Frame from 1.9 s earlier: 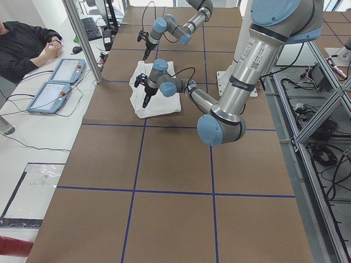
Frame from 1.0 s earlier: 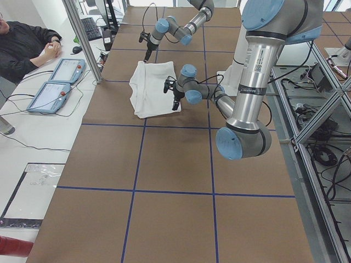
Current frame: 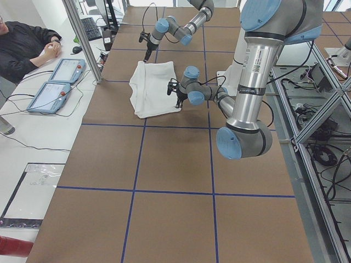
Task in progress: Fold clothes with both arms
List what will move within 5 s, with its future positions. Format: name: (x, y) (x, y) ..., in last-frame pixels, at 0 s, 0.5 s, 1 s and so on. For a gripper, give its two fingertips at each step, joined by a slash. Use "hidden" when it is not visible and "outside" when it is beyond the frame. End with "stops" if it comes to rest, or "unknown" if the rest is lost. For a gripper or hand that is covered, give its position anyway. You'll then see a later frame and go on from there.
white garment: (155, 89) (152, 96) (149, 103) (143, 106) (138, 109) (135, 111) (135, 111) (135, 111) (136, 110) (138, 109) (144, 102)
robot's left gripper: (177, 108)/(177, 106) (172, 113)/(172, 113) (137, 128)/(137, 128) (105, 122)/(105, 122) (102, 118)/(106, 113) (104, 120)/(111, 110) (105, 121)/(113, 111) (105, 121)/(113, 111) stops
robot's right gripper: (145, 62)/(147, 54) (145, 62)/(147, 54) (144, 62)/(147, 55) (144, 62)/(147, 55) (144, 67)/(147, 60) (142, 82)/(146, 76) (142, 89)/(145, 84) (142, 91)/(145, 86) (144, 91)/(146, 87) (144, 89)/(144, 89) (153, 80)/(153, 79)

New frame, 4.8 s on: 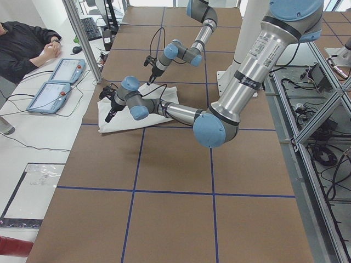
white garment: (138, 108) (152, 92) (156, 88) (160, 84) stops
robot's right gripper: (148, 85)/(148, 85) (161, 72)/(161, 71) (171, 65)/(171, 65) (169, 67)/(171, 61) (159, 77)/(161, 68) (159, 79)/(160, 69) (160, 78)/(161, 68) (160, 77)/(160, 67) (159, 76)/(160, 66) (160, 75)/(161, 64) (164, 66)/(164, 56)

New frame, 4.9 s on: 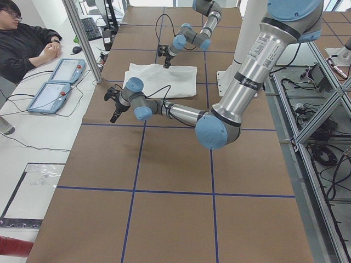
robot's left gripper: (112, 122)/(119, 111) (112, 121)/(119, 111) (124, 111)/(129, 99) (161, 97)/(164, 84) (187, 96)/(186, 84) (191, 98)/(189, 87) (190, 99)/(189, 89) (190, 97)/(189, 90) (190, 93)/(190, 92) stops
robot's right gripper: (164, 68)/(164, 57) (166, 60)/(165, 50) (168, 58)/(167, 50) (175, 55)/(177, 51) (179, 56)/(181, 53) (180, 57)/(181, 54) (180, 57)/(182, 54) (180, 57)/(182, 54) (183, 59)/(186, 57) (190, 67)/(196, 65) (193, 72)/(199, 70)

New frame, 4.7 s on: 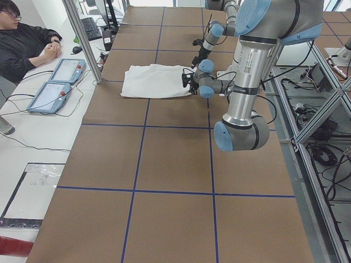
robot's right gripper: (192, 69)/(198, 67) (192, 72)/(199, 70) (192, 72)/(197, 71) (191, 74)/(197, 73) (189, 74)/(195, 73) (190, 74)/(194, 73) (191, 74)/(198, 71) (191, 74)/(198, 72) (191, 76)/(197, 74) stops

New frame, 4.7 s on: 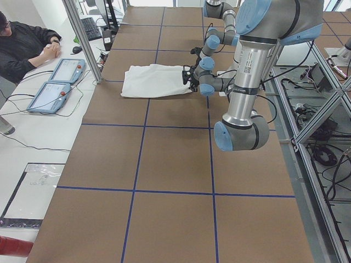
white garment: (159, 81) (163, 81) (168, 80) (172, 79) (174, 82) (176, 85) (176, 87) (174, 87) stops
robot's left gripper: (190, 89)/(190, 88) (190, 89)/(190, 88) (192, 84)/(192, 84) (201, 66)/(201, 66) (199, 66)/(199, 65) (183, 80)/(183, 79) (170, 90)/(170, 89) (164, 91)/(164, 90) (162, 94)/(163, 85) (162, 95)/(164, 84) (157, 95)/(161, 85)
robot's right gripper: (190, 77)/(196, 75) (191, 75)/(194, 74) (190, 71)/(190, 71) (199, 49)/(200, 49) (196, 49)/(197, 49) (184, 61)/(185, 61) (174, 67)/(175, 67) (167, 68)/(170, 67) (162, 67)/(169, 62) (159, 68)/(166, 63) (157, 75)/(163, 71)

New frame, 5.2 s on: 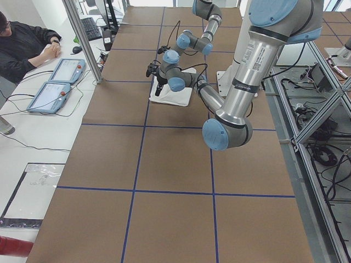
white garment: (173, 88) (173, 88) (173, 88) (173, 88) (173, 88) (173, 88) (173, 88) (172, 86) (170, 85) (169, 83) (167, 80)
robot's right gripper: (159, 76)/(163, 73) (162, 78)/(166, 74) (162, 78)/(166, 74) (162, 79)/(165, 75) (160, 79)/(164, 76) (162, 79)/(164, 75) (163, 77)/(163, 77) (163, 71)/(163, 71) (163, 68)/(163, 68) (159, 63)/(159, 63) (159, 62)/(159, 62)

